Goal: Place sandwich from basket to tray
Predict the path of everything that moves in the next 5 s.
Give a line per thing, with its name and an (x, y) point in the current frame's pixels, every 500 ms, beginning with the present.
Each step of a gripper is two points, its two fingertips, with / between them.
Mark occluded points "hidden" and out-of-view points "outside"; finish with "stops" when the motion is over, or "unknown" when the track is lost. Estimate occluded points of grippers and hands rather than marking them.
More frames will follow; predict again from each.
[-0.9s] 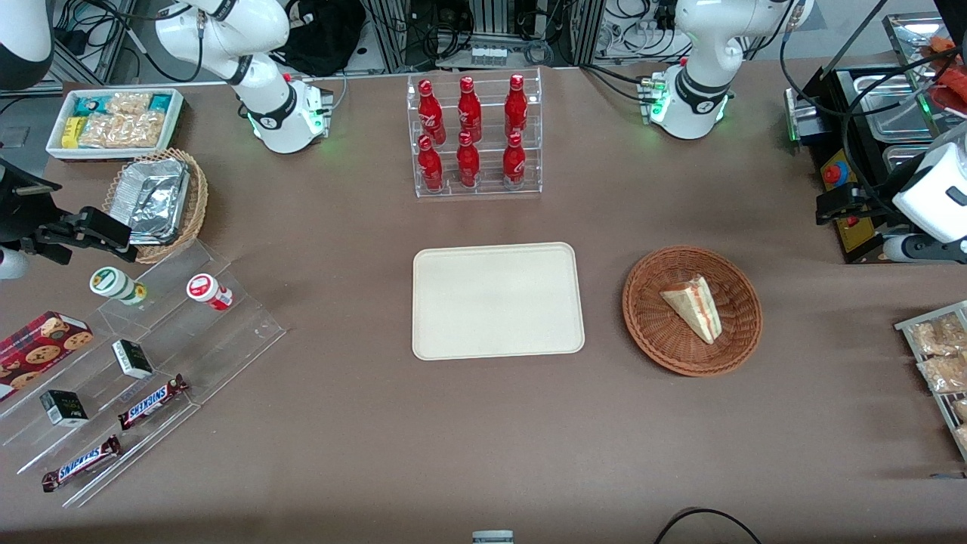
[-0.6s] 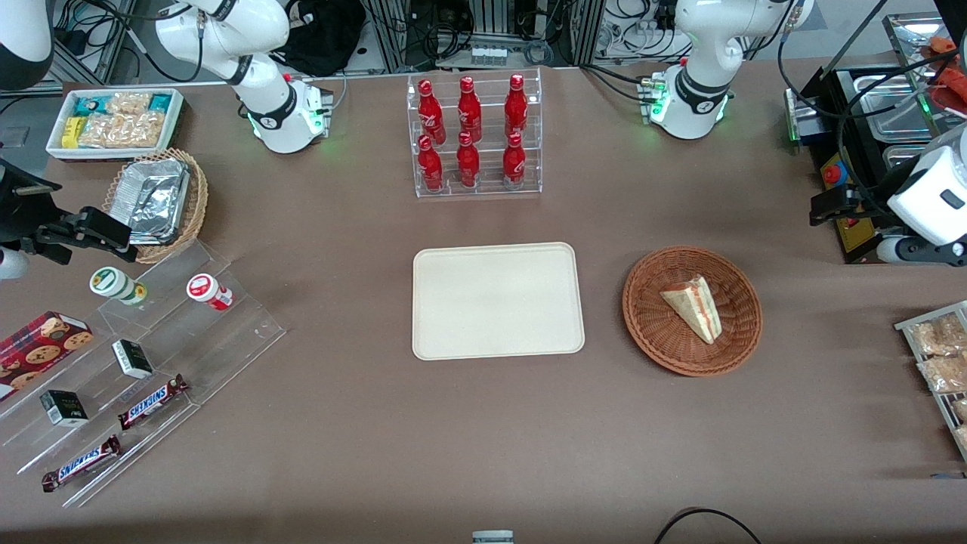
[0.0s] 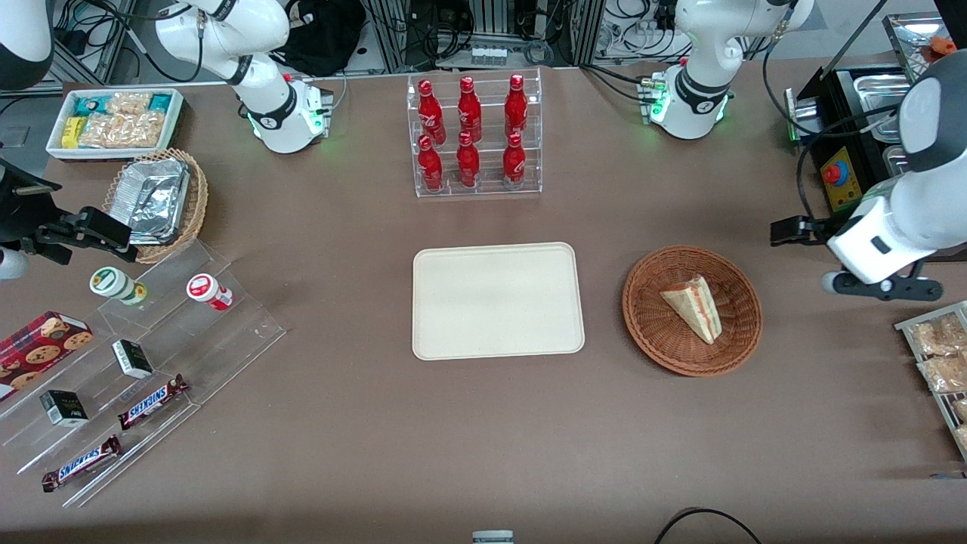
triangular sandwich: (694, 307) (694, 307) (694, 307) (694, 307) (694, 307) (694, 307) (694, 307) (696, 307) (685, 303) (646, 299) (597, 303)
gripper: (777, 240)/(836, 243) (753, 267)/(807, 270) (725, 284)/(774, 281) (700, 293)/(743, 280) (691, 298)/(727, 276) (690, 301)/(720, 276) (686, 305)/(712, 280) (694, 301)/(703, 291) (693, 290)/(699, 286) (647, 285)/(654, 283) (588, 286)/(595, 284)

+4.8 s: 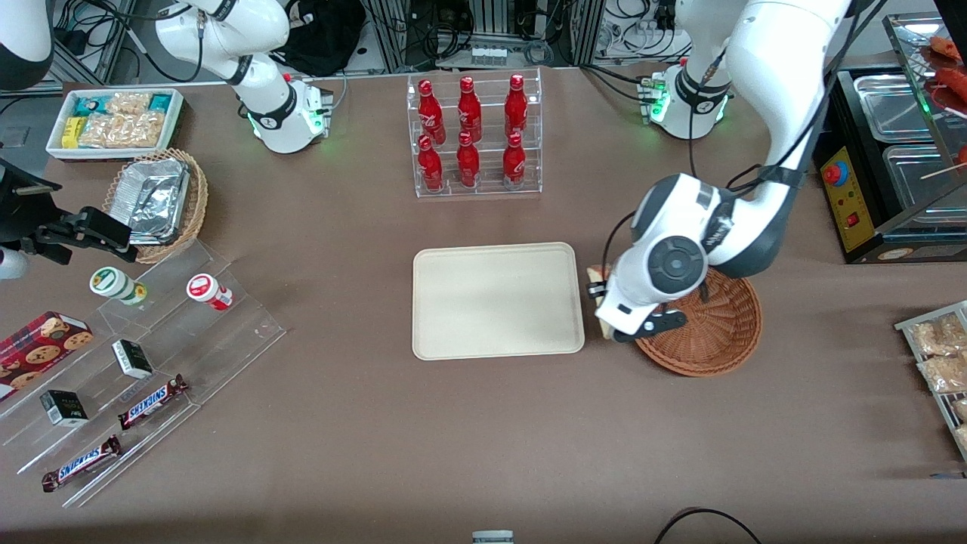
triangular sandwich: (610, 302) (578, 303) (545, 304) (512, 305) stops
gripper: (610, 287)/(617, 285) (548, 286)/(555, 284) (522, 287)/(528, 285) (510, 287)/(516, 285) (504, 289)/(513, 287) (489, 295)/(527, 284) (519, 297)/(564, 281) (569, 304)/(615, 290) (630, 301)/(678, 287) (672, 286)/(722, 277) (739, 232)/(796, 229)

